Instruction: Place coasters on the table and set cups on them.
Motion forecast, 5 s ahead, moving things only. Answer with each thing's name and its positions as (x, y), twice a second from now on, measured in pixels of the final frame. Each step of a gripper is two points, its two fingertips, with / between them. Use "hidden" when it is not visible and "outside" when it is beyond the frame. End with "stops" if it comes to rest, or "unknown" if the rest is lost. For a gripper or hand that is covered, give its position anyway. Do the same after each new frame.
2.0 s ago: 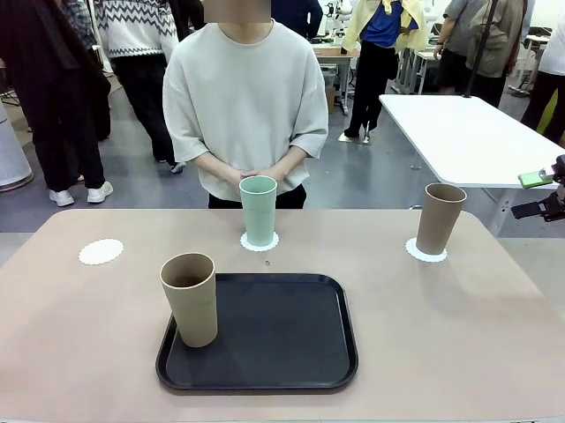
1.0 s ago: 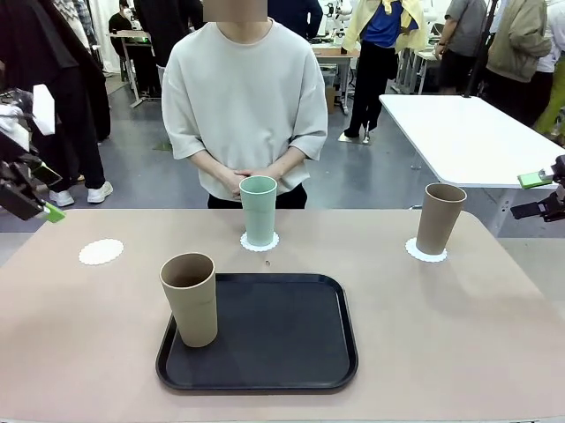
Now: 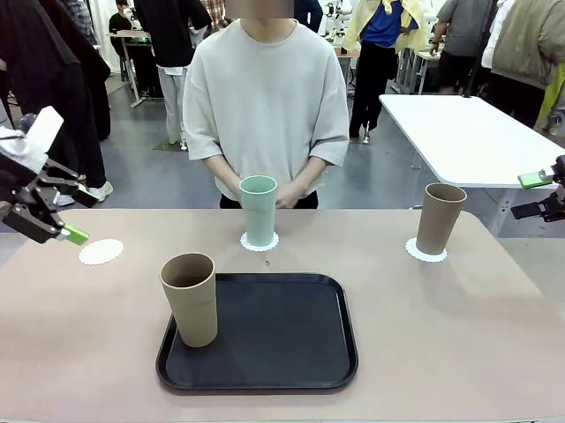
robot's left gripper: (86, 241)/(96, 206) (103, 279)/(120, 247) (124, 305)/(141, 274) (122, 289)/(137, 258) (123, 292)/(138, 261) (130, 307)/(152, 274) (146, 314)/(167, 280) (159, 307)/(177, 274) (169, 310)/(186, 278) (174, 315)/(192, 283) (178, 319)/(197, 288)

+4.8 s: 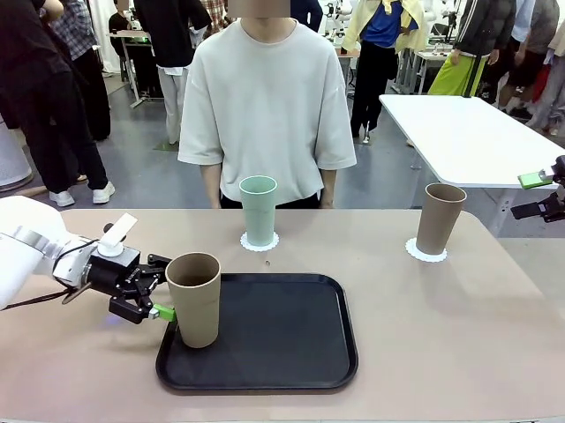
light brown cup: (195, 299) (193, 299) (192, 299) (192, 299) (194, 297) (196, 294) (195, 294) (178, 255) (159, 219) (146, 204) (122, 188)
robot's left gripper: (177, 317)/(196, 286) (176, 318)/(195, 287) (172, 329)/(191, 296) (176, 331)/(194, 297) (184, 333)/(202, 299) (210, 314)/(214, 305) (206, 317)/(216, 298) (185, 286)/(199, 260) (159, 234)/(174, 213) (155, 237)/(172, 216) (116, 202)/(135, 188)

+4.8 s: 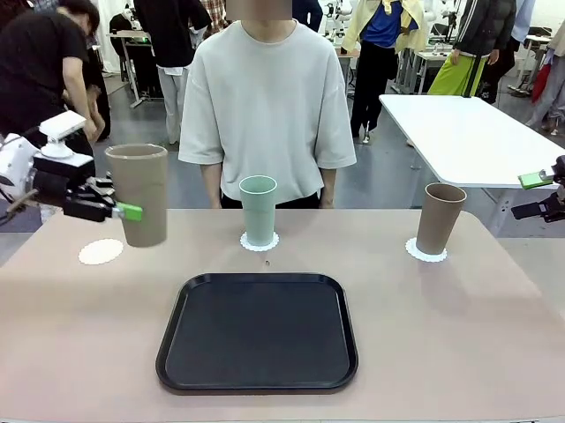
light brown cup: (139, 193) (95, 180) (69, 174) (71, 178) (72, 182) (74, 184) (80, 197) (84, 208) (87, 218) stops
robot's left gripper: (142, 215)/(159, 198) (86, 197)/(109, 185) (70, 191)/(88, 176) (78, 202)/(91, 183) (80, 203)/(92, 184) (82, 204)/(93, 185) (89, 215)/(98, 198) (91, 227)/(102, 209) (93, 235)/(104, 217) (95, 239)/(106, 221) (95, 239)/(106, 221)

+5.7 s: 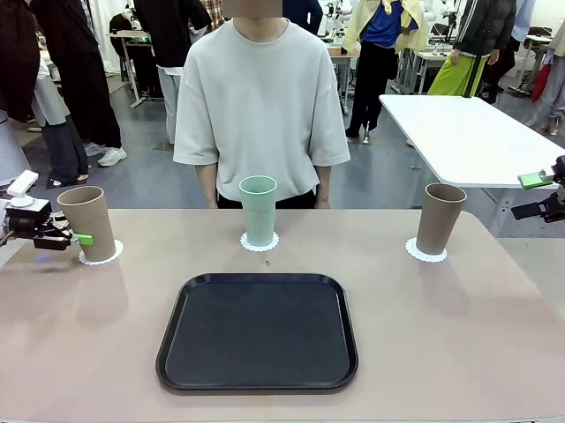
robot's left gripper: (95, 241)/(107, 223) (93, 243)/(107, 222) (93, 244)/(107, 224) (92, 255)/(106, 235) (84, 255)/(99, 234) (72, 251)/(87, 228) (48, 243)/(64, 217) (13, 216)/(34, 182) (9, 225)/(33, 189) outside/(27, 206) outside/(24, 202)

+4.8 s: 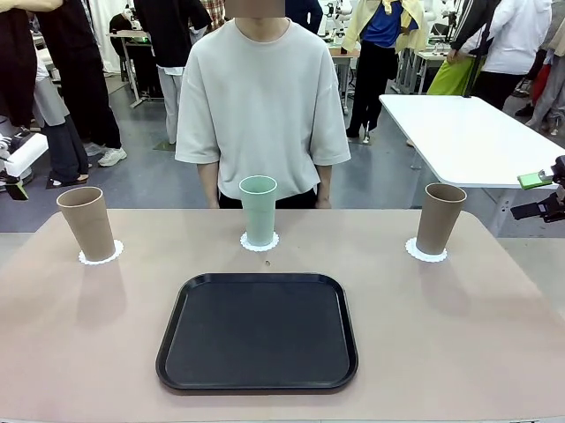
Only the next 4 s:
robot's left gripper: outside/(24, 203) outside/(24, 203) outside/(24, 203) (11, 248)/(44, 227) (35, 205)/(48, 216) (3, 174)/(22, 202) outside outside outside

